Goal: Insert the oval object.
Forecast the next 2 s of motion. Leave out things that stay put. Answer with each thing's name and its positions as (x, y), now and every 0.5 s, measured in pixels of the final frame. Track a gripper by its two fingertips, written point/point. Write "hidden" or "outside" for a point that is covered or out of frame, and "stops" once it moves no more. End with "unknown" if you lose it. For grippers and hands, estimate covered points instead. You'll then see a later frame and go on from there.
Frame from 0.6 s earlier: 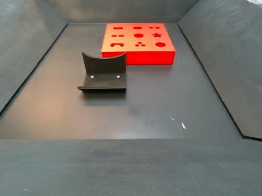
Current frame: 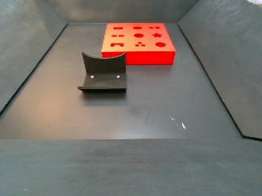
yellow oval peg: hidden (133, 5) (133, 9) (137, 14) (139, 15)
robot gripper: outside outside (128, 2)/(140, 2) (131, 8)/(143, 7) (133, 10)/(145, 9)

